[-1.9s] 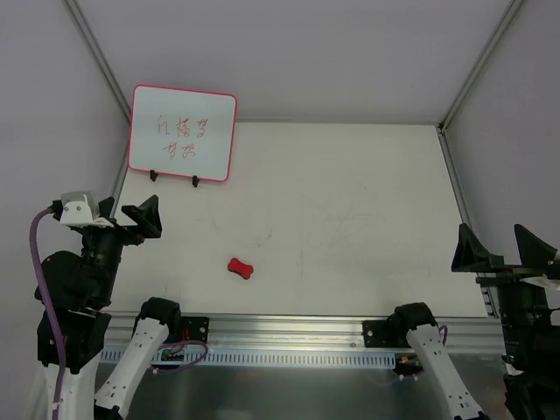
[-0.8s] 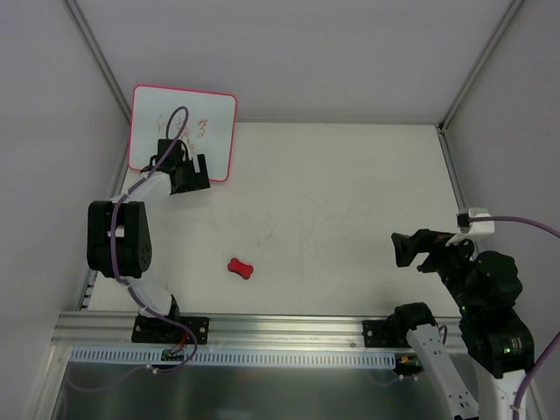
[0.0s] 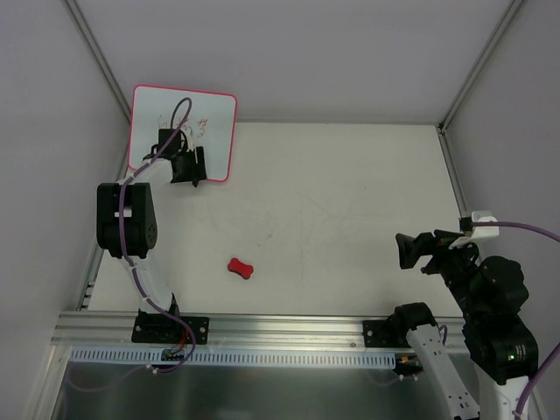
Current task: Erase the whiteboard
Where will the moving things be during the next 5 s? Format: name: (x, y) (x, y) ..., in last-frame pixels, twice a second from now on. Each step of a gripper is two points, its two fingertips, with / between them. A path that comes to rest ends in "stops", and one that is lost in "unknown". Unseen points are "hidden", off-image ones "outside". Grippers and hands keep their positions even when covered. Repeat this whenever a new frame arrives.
pink-framed whiteboard: (182, 133) (182, 133) (185, 136) (224, 156) (297, 187) (313, 196) stops
red bone-shaped eraser: (241, 268) (241, 268) (241, 268) (241, 268) (241, 268) (241, 268) (241, 268) (241, 268) (241, 268) (245, 262) (250, 255)
robot's left gripper: (188, 178)/(206, 176) (194, 180)/(202, 179) (203, 181)/(206, 181) (253, 201)/(256, 201) (316, 241)/(319, 243) (314, 252)/(321, 255) (291, 234)/(320, 240) (223, 265)/(249, 255) (229, 270)/(244, 261) (235, 266)/(244, 260) (241, 242)/(252, 240)
robot's right gripper: (400, 234)/(436, 230) (404, 235)/(441, 231) (404, 235)/(442, 231) (402, 236)/(439, 232) (397, 238)/(432, 233) (393, 241)/(428, 237) (391, 242)/(426, 237) (388, 242)/(421, 238) stops

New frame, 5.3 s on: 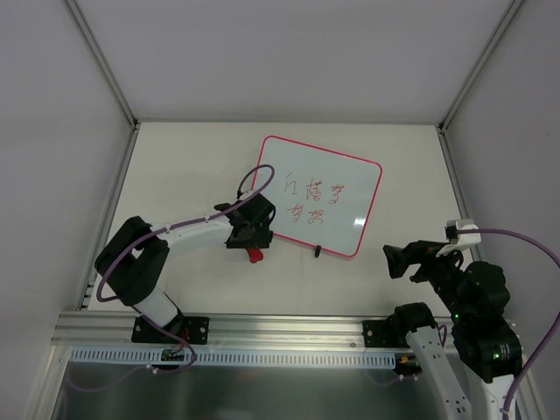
red bone-shaped eraser: (253, 250) (253, 250) (253, 250) (256, 231) (260, 205) (276, 184) (282, 182) (286, 180) (288, 179) (301, 182) (312, 191)
robot's left gripper: (241, 245)/(262, 245) (243, 247)/(264, 241) (246, 250)/(260, 245) (249, 248)/(255, 246) (256, 203)/(264, 204) (273, 180)/(279, 183) (276, 181)/(282, 184) (281, 176)/(288, 179) (284, 176)/(290, 179) (286, 174)/(292, 177) (323, 197)/(329, 201)
robot's right gripper: (386, 245)/(419, 241) (386, 246)/(419, 242) (386, 246)/(419, 242) (385, 246)/(417, 242) (368, 240)/(395, 238) (368, 203)/(390, 203) (372, 185)/(384, 185) (370, 186)/(376, 185) stops

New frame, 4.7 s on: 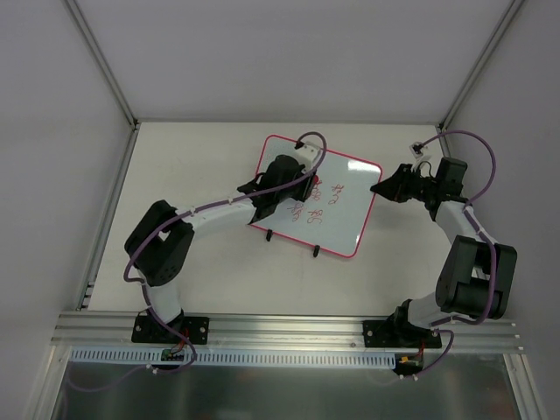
red bone-shaped eraser: (311, 185) (312, 194) (295, 180) (319, 190) (338, 199) (284, 176) (283, 185) (319, 198) (325, 187) (342, 199) (311, 202)
robot's left gripper: (307, 182)/(313, 185) (303, 190)/(309, 193) (274, 169)/(281, 171) (326, 188)/(332, 192) (333, 196)/(339, 200) (281, 173)/(288, 174) (281, 182)/(288, 183) (317, 193)/(323, 196) (315, 180)/(322, 183) (342, 189)/(348, 193) (314, 206)/(320, 209)

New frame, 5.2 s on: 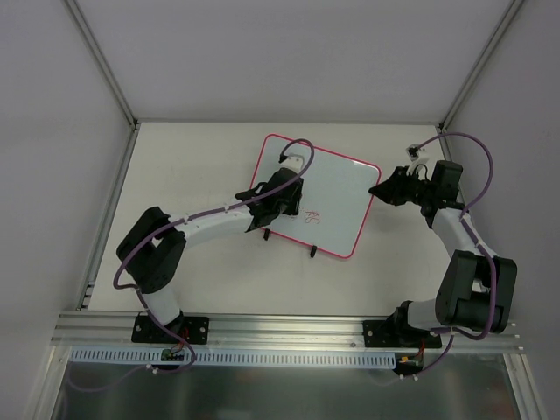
red bone-shaped eraser: (293, 200) hidden hidden hidden hidden hidden hidden hidden hidden (209, 192) (196, 200)
robot's left gripper: (290, 199)/(297, 201) (282, 199)/(289, 199) (322, 213)/(329, 215) (273, 204)/(280, 203) (293, 212)/(300, 212) (313, 228)/(320, 229) (269, 215)/(276, 214) (277, 208)/(284, 209) (275, 199)/(282, 200) (213, 185)/(220, 183) (191, 197)/(198, 196)
robot's right gripper: (370, 189)/(373, 189) (371, 189)/(373, 189) (371, 189)/(373, 188) (370, 189)/(372, 188) (371, 188)/(373, 188) (371, 188)/(373, 187) (370, 188)/(372, 187) (370, 188)/(372, 187) (370, 188)/(384, 187) (393, 182)/(423, 186) (408, 196)/(443, 201)

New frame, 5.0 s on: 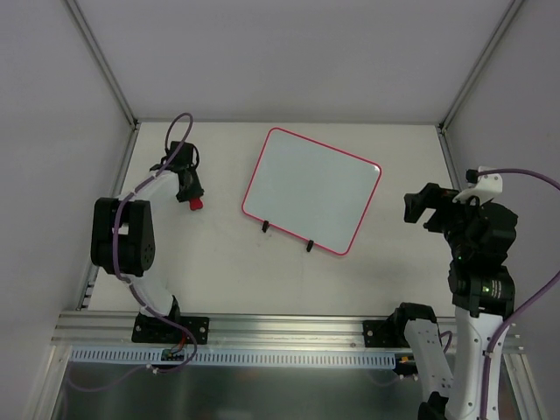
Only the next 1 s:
robot's left gripper: (191, 197)/(197, 195) (183, 203)/(206, 196) (142, 159)/(177, 148)
robot's right gripper: (408, 195)/(443, 200) (414, 208)/(452, 214) (446, 194)/(492, 200)

